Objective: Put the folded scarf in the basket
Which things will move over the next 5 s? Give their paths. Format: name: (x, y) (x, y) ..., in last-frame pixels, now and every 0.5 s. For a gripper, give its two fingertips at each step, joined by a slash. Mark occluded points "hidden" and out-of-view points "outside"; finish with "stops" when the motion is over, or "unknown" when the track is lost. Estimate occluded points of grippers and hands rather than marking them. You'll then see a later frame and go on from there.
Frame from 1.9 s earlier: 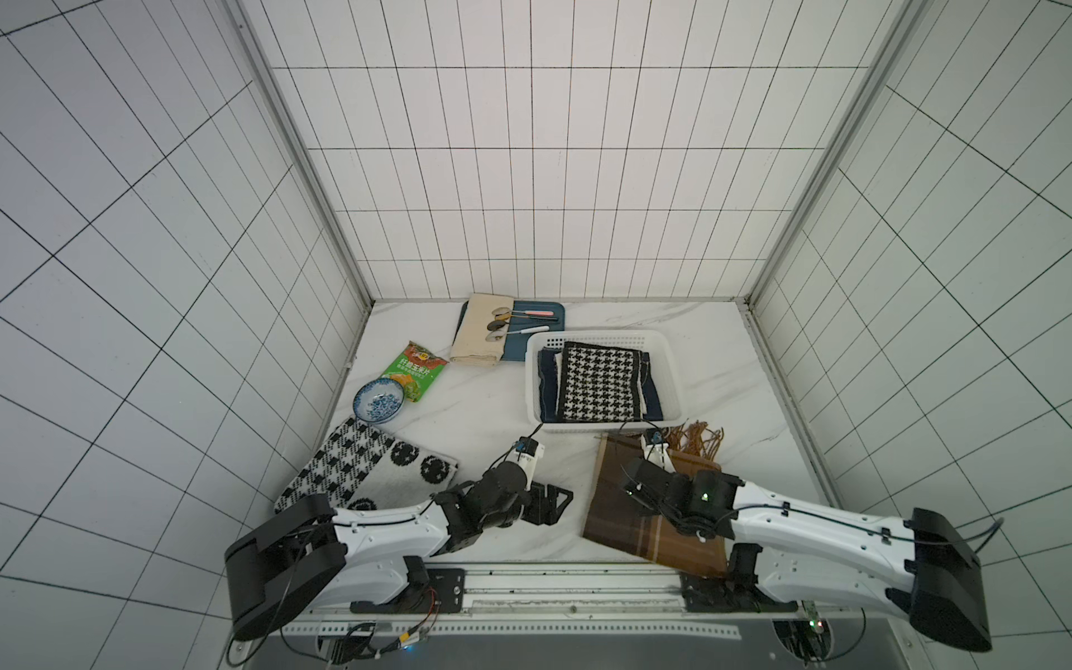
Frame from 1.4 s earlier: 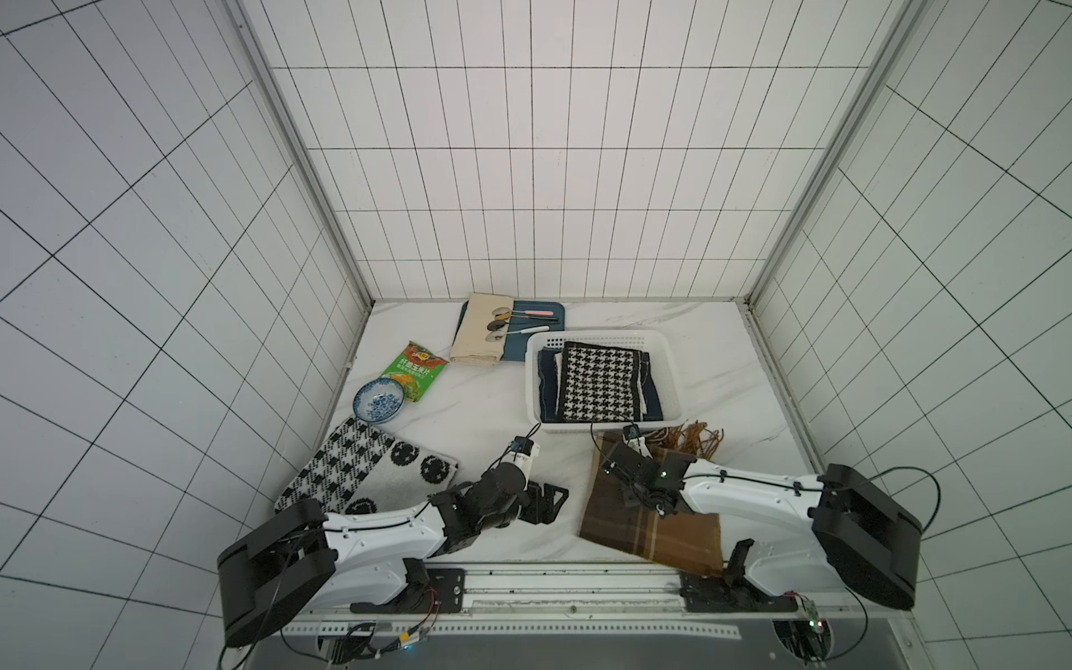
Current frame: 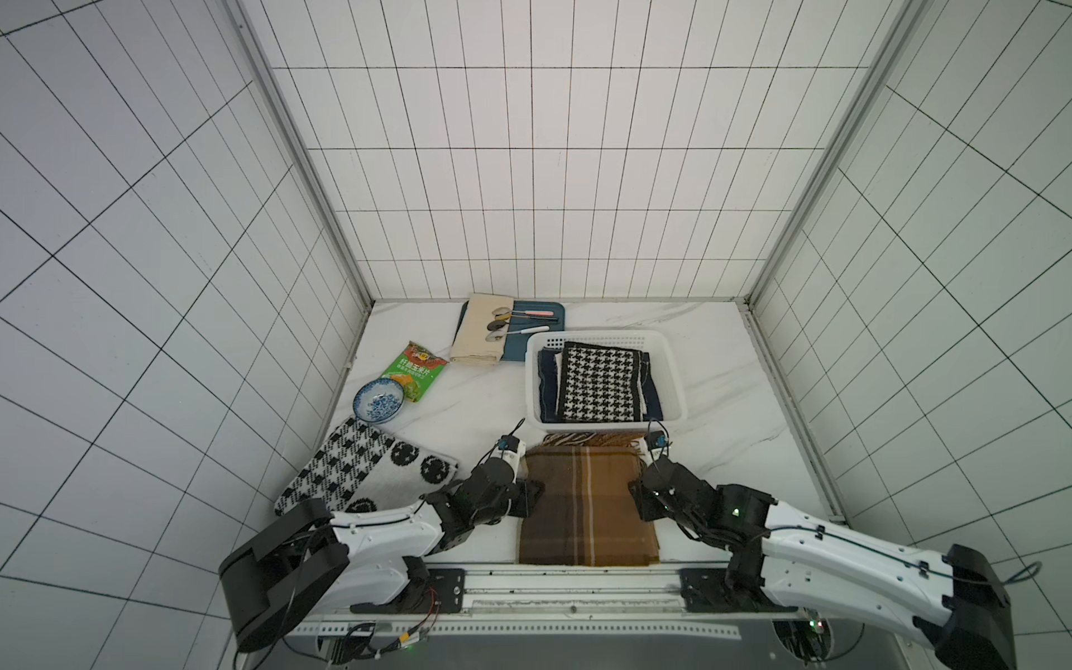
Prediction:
brown plaid scarf: (588, 501) (588, 501) (589, 501) (596, 495) (603, 430) (607, 378) (605, 375) stops
robot's left gripper: (538, 487)/(543, 488) (535, 484)/(555, 486) (549, 489)/(552, 489) (563, 471)/(566, 471) (563, 376)/(566, 376) (572, 371)/(575, 371) (570, 367)/(573, 367) (566, 366)/(569, 365) (557, 368)/(570, 365) (523, 358)/(544, 353) (443, 412)/(460, 403)
robot's right gripper: (629, 486)/(645, 483) (627, 488)/(650, 490) (609, 484)/(613, 484) (628, 472)/(631, 471) (626, 384)/(630, 384) (628, 365)/(633, 365) (627, 361)/(636, 361) (625, 354)/(634, 353) (628, 348)/(647, 347) (625, 377)/(647, 373) (611, 414)/(631, 406)

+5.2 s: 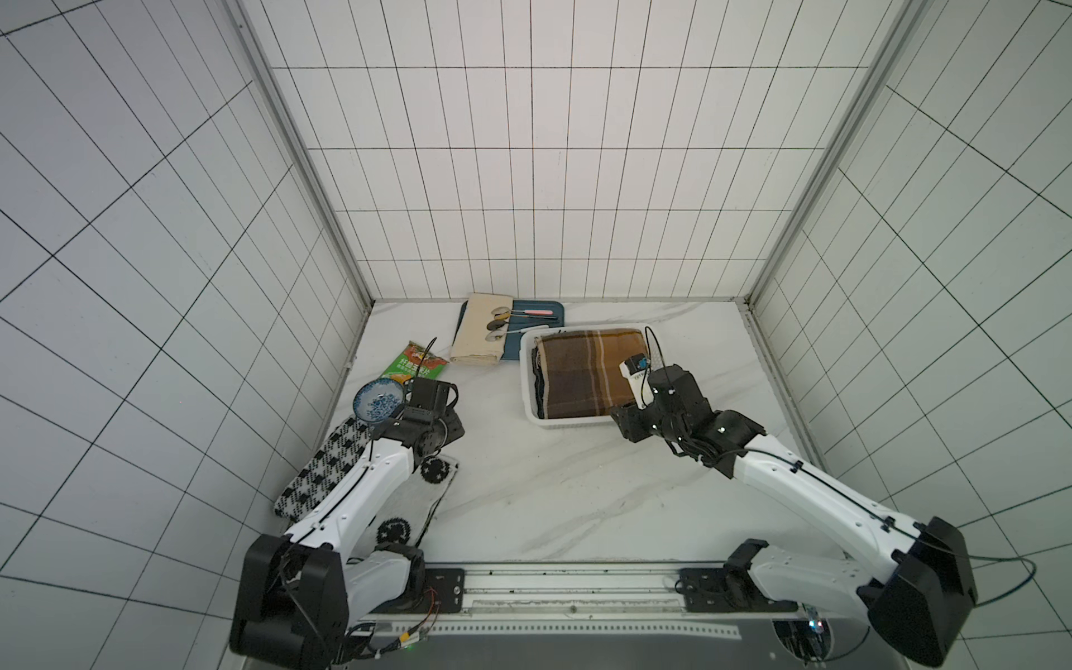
checked scarf with black circles: (367, 484) (367, 484) (389, 483) (430, 481) (444, 479) (444, 479) (444, 479) (446, 479) (470, 483) (538, 494) (551, 493)
robot's left gripper: (436, 434)/(454, 424) (437, 462)/(460, 453) (463, 460)/(465, 460) (509, 439)/(523, 432) (487, 430)/(506, 421) (486, 452)/(498, 448) (485, 450)/(496, 446) (488, 449)/(498, 447) (489, 449)/(500, 447) (493, 462)/(509, 458) (485, 466)/(505, 461)
robot's right gripper: (610, 411)/(630, 403) (613, 407)/(634, 399) (614, 408)/(635, 399) (614, 407)/(635, 399) (609, 411)/(630, 402) (566, 462)/(583, 450) (517, 497)/(543, 480) (489, 494)/(515, 479) (528, 494)/(530, 493) (607, 498)/(615, 495) (608, 489)/(635, 482)

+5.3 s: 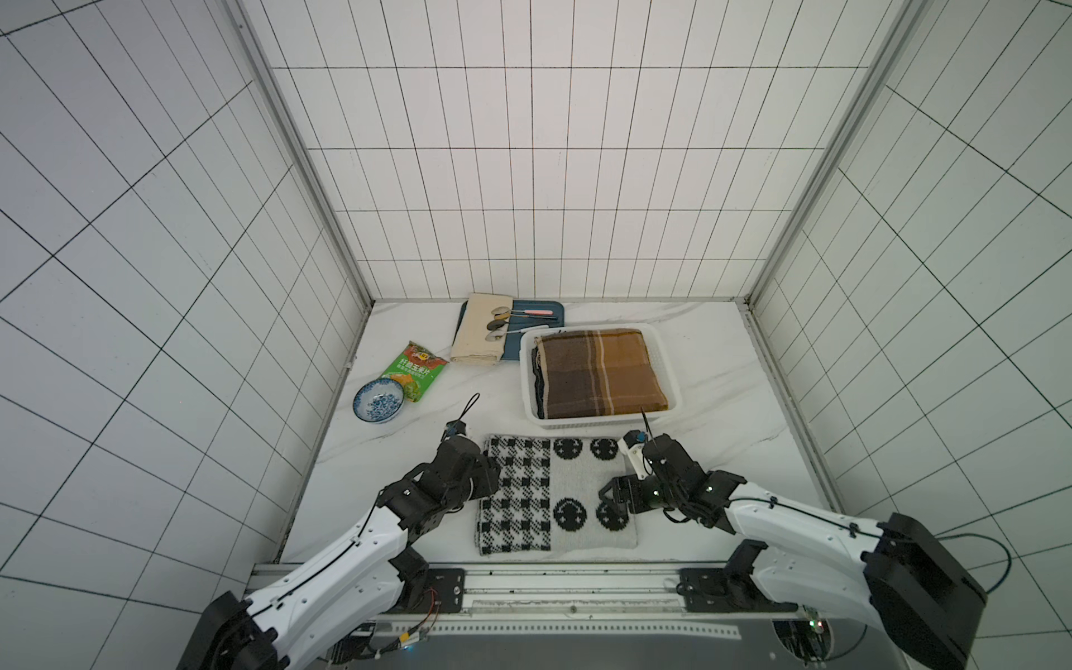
checked scarf with black circles: (558, 492) (563, 491) (569, 491) (579, 491) (590, 450) (606, 383) (607, 367) (601, 365) (596, 366) stops
robot's left gripper: (478, 474)/(499, 469) (478, 484)/(505, 474) (519, 475)/(527, 473) (535, 480)/(537, 480) (538, 427)/(541, 427) (555, 357)/(558, 356) (554, 348)/(557, 347) (547, 350)/(551, 347) (541, 348)/(544, 347) (532, 352)/(542, 347) (509, 343)/(521, 337)
robot's right gripper: (599, 495)/(625, 490) (603, 492)/(611, 490) (597, 492)/(612, 490) (602, 492)/(605, 491) (629, 460)/(632, 459) (648, 365)/(651, 365) (645, 363)/(649, 364) (638, 358)/(654, 361) (642, 355)/(662, 359) (644, 349)/(666, 351) (629, 353)/(651, 353)

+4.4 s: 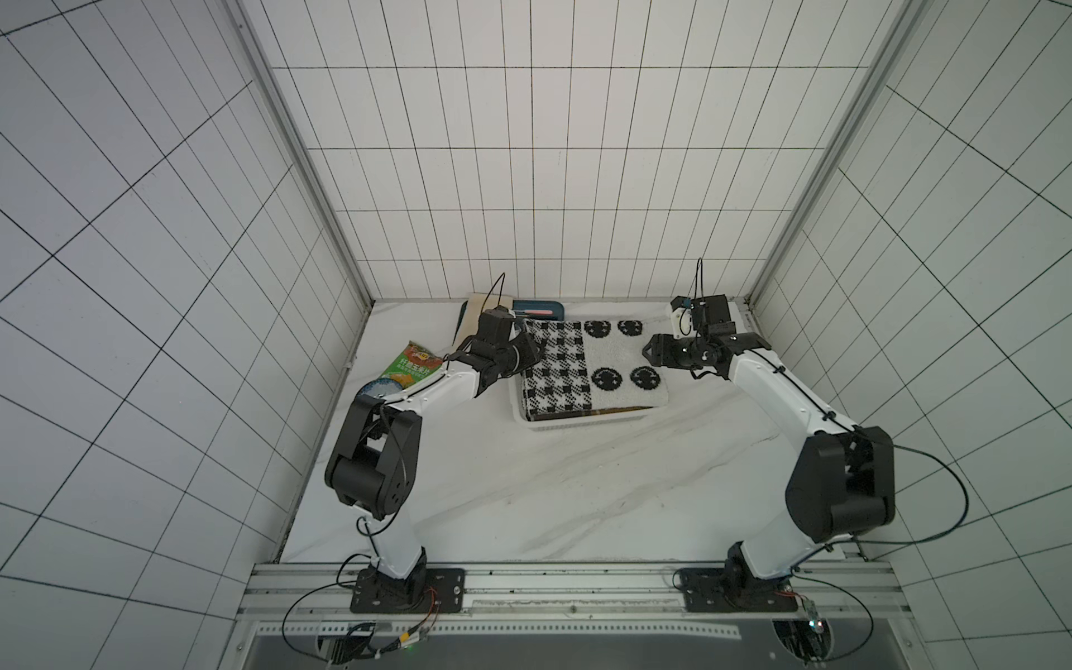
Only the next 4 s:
robot's left gripper: (534, 353)/(543, 348) (512, 343)/(525, 337) (550, 342)/(563, 338) (538, 350)/(550, 346) (449, 381)/(493, 379) (412, 397)/(455, 394) (406, 388)/(446, 383) (407, 373)/(445, 368) (408, 377)/(446, 372)
robot's right gripper: (643, 352)/(665, 354) (634, 351)/(656, 352) (615, 363)/(635, 362) (616, 364)/(651, 361) (645, 383)/(687, 376) (678, 399)/(722, 394) (695, 391)/(738, 393) (695, 391)/(736, 395) (703, 384)/(744, 391)

